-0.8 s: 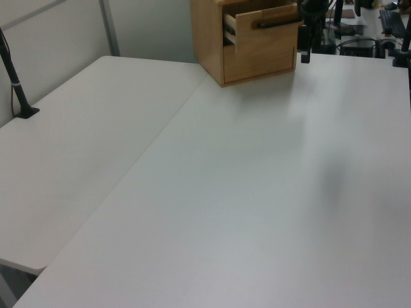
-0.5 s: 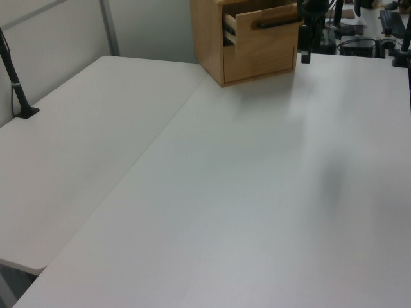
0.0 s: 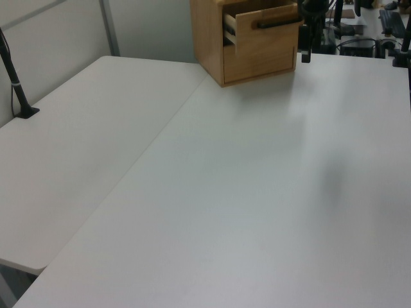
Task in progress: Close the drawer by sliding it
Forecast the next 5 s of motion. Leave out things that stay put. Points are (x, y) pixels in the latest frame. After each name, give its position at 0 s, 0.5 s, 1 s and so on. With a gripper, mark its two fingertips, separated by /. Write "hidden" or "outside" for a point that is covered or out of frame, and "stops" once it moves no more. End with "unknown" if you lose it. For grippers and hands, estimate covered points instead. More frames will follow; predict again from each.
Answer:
wooden drawer with black handle: (270, 26) (270, 26) (270, 26) (270, 26) (268, 25) (264, 22) (259, 20) stops
gripper: (316, 49)/(307, 62) (315, 57)/(309, 61) (293, 58)/(291, 58) (274, 55)/(272, 55) (268, 40)/(266, 40) (267, 24)/(265, 24) (267, 21)/(265, 21) (268, 20)/(265, 20) (263, 28)/(257, 29) (294, 44)/(282, 52) (313, 41)/(304, 53)

